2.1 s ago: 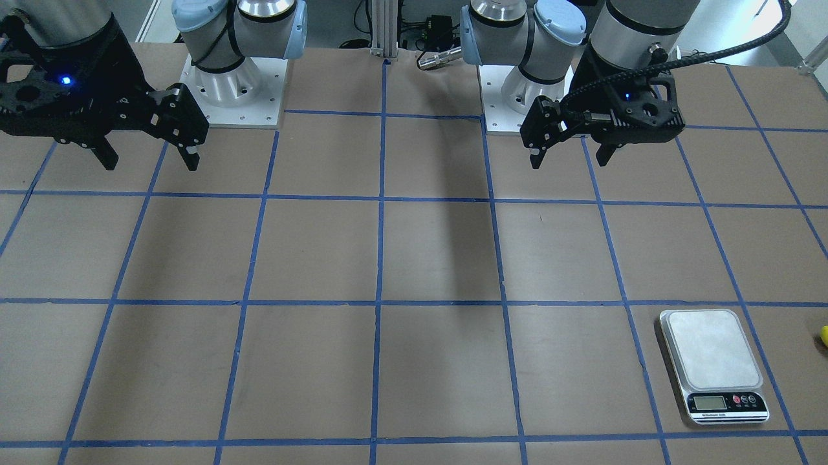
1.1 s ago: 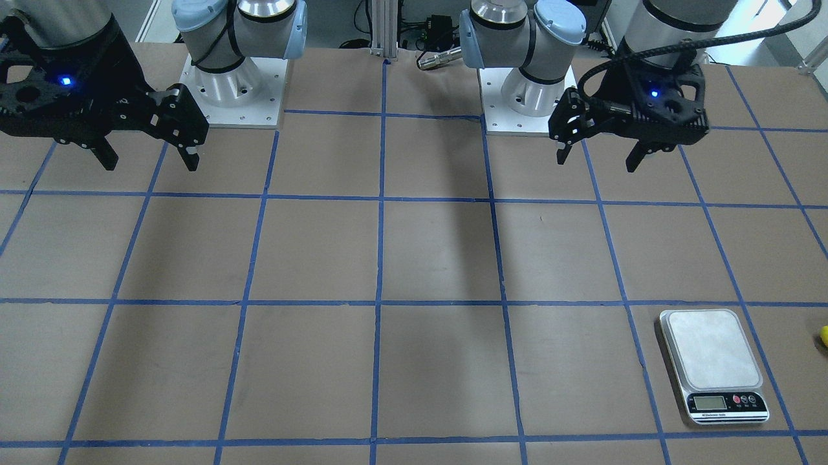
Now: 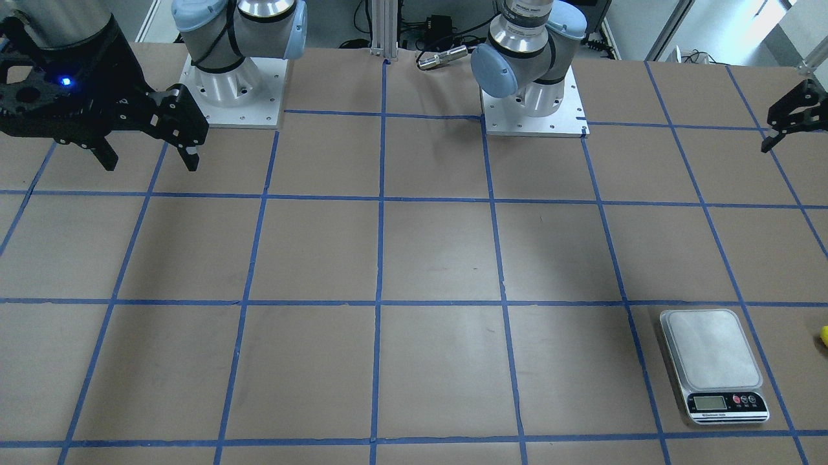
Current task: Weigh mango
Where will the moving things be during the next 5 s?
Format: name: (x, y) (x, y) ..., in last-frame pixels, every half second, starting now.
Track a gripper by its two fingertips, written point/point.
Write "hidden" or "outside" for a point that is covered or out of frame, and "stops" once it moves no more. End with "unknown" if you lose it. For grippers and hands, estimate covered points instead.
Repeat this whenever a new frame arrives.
robot's left gripper: (827, 176)/(766, 151) outside/(813, 190) outside outside outside outside outside outside outside outside outside

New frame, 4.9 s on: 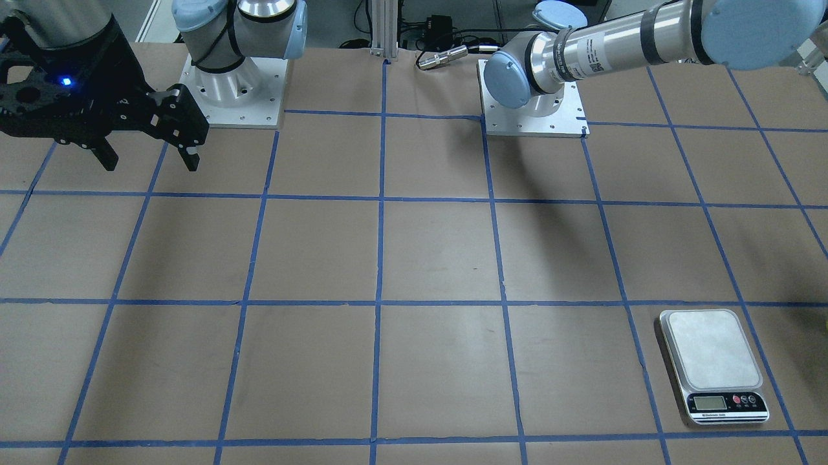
red-yellow mango: hidden hidden (767, 338) (739, 349) (730, 353) stops
robot's left gripper: outside (824, 348)/(805, 318) (764, 364)/(747, 332) (734, 373)/(718, 341) (731, 374)/(715, 342) (753, 374)/(728, 327) (784, 323)/(754, 274) (810, 224)/(765, 178) (788, 162)/(728, 130) (700, 150)/(638, 133) (607, 151)/(546, 146)

